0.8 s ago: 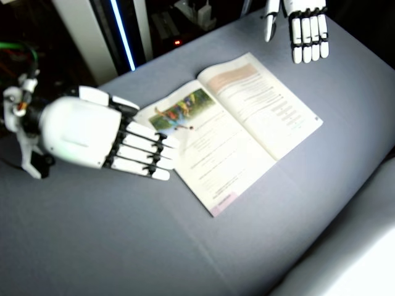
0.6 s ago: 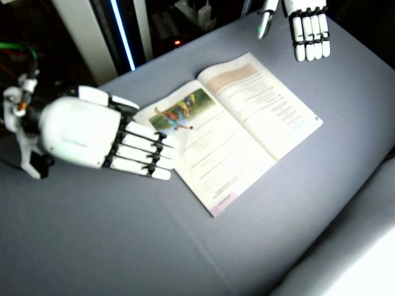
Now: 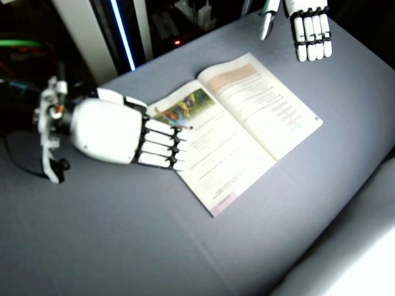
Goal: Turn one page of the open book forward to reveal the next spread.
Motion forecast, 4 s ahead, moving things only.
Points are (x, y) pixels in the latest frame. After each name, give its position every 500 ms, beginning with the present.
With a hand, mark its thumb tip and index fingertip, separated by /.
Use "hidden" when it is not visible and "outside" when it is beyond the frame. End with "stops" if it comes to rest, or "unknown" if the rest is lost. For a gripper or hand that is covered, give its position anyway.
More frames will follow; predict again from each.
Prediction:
printed book page: (204, 142) (204, 142) (217, 135) (239, 122) (255, 113) (265, 101) (268, 96) (263, 102) (259, 106)
left white robot hand: (148, 107)/(189, 134) (145, 112)/(186, 137) (161, 108)/(198, 129) (188, 99)/(222, 114) (214, 79)/(242, 88) (231, 31)/(255, 36) (225, 11)/(258, 17) (207, 32)/(255, 46) (195, 47)/(253, 65)
right white robot hand: (262, 39)/(302, 60) (261, 40)/(300, 62) (262, 40)/(301, 62) (265, 40)/(305, 60) (274, 36)/(320, 55) (285, 32)/(335, 49) (289, 29)/(340, 45) (288, 23)/(343, 38) (288, 20)/(345, 33)

